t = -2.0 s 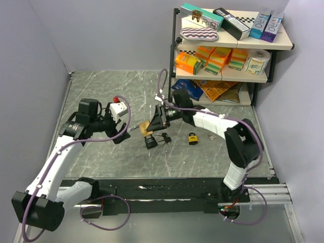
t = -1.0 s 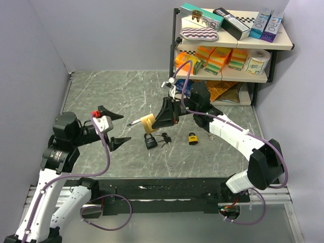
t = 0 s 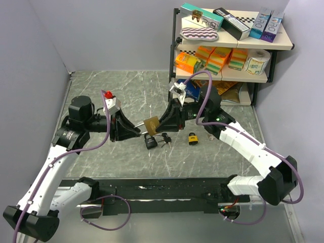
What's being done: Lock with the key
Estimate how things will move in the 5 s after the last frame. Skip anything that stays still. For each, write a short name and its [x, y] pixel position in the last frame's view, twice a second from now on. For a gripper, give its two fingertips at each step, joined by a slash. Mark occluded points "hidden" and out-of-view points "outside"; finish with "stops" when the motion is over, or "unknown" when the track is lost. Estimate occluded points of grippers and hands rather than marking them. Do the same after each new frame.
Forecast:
brass padlock: [149, 126] [149, 125] [150, 125] [151, 126] [152, 126] [153, 127] [152, 130] [152, 130] [150, 110] [145, 99] [136, 91]
robot's left gripper: [140, 131]/[140, 134] [141, 130]/[141, 135] [143, 135]/[143, 136] [146, 137]/[146, 137] [148, 137]/[148, 138] [151, 138]/[151, 139] [149, 140]/[149, 141] [150, 133]/[150, 141] [131, 107]/[139, 116] [131, 103]/[136, 95] [134, 102]/[135, 90]
robot's right gripper: [155, 129]/[154, 126] [156, 127]/[155, 124] [156, 128]/[155, 125] [157, 129]/[156, 125] [156, 131]/[155, 127] [154, 133]/[153, 129] [154, 135]/[153, 132] [152, 139]/[152, 136] [150, 113]/[152, 112] [141, 102]/[143, 99] [135, 97]/[138, 94]

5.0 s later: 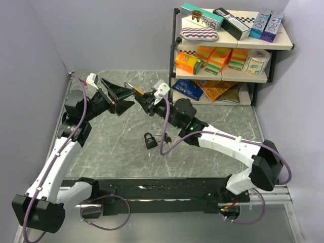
brass padlock: [136, 91] [132, 95] [131, 96] [129, 98] [128, 101] [128, 102] [128, 103] [124, 103] [113, 104] [117, 129] [117, 140]
small silver key: hidden hidden hidden hidden [137, 107] [138, 108] [138, 108] [136, 110] [141, 113] [153, 114] [155, 116]
robot's left gripper: [133, 101]/[135, 90] [134, 102]/[135, 91] [133, 102]/[134, 92] [130, 103]/[132, 93] [129, 104]/[131, 94] [129, 105]/[131, 95] [129, 105]/[131, 95] [127, 107]/[129, 96] [110, 105]/[113, 94] [113, 139]/[125, 135] [113, 140]/[125, 138]
robot's right gripper: [135, 97]/[138, 94] [132, 99]/[135, 96] [130, 101]/[133, 98] [125, 104]/[135, 95] [135, 106]/[143, 97] [136, 110]/[138, 107] [137, 108]/[137, 108] [137, 110]/[137, 110] [143, 116]/[143, 116] [156, 117]/[156, 117] [159, 118]/[159, 118]

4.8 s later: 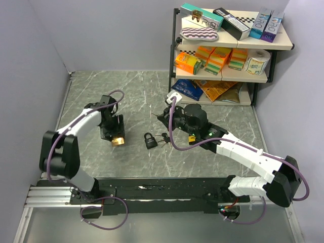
small silver key: [155, 115] [155, 118] [149, 122] [141, 128] [135, 133] [129, 138] [124, 142] [122, 143] stops
robot's left gripper: [112, 140]/[124, 138] [113, 141]/[125, 140] [108, 141]/[120, 141] [105, 142]/[117, 142] [96, 134]/[113, 132] [83, 123]/[98, 115] [84, 123]/[97, 114] [82, 124]/[95, 115] [82, 125]/[94, 115] [82, 125]/[94, 115] [77, 114]/[92, 108]
robot's right gripper: [158, 117]/[158, 117] [159, 118]/[159, 118] [152, 126]/[152, 126] [141, 127]/[141, 127] [139, 133]/[139, 133] [131, 139]/[131, 139] [127, 143]/[127, 143] [124, 143]/[124, 143] [123, 143]/[125, 143] [121, 143]/[128, 142] [126, 127]/[139, 122]

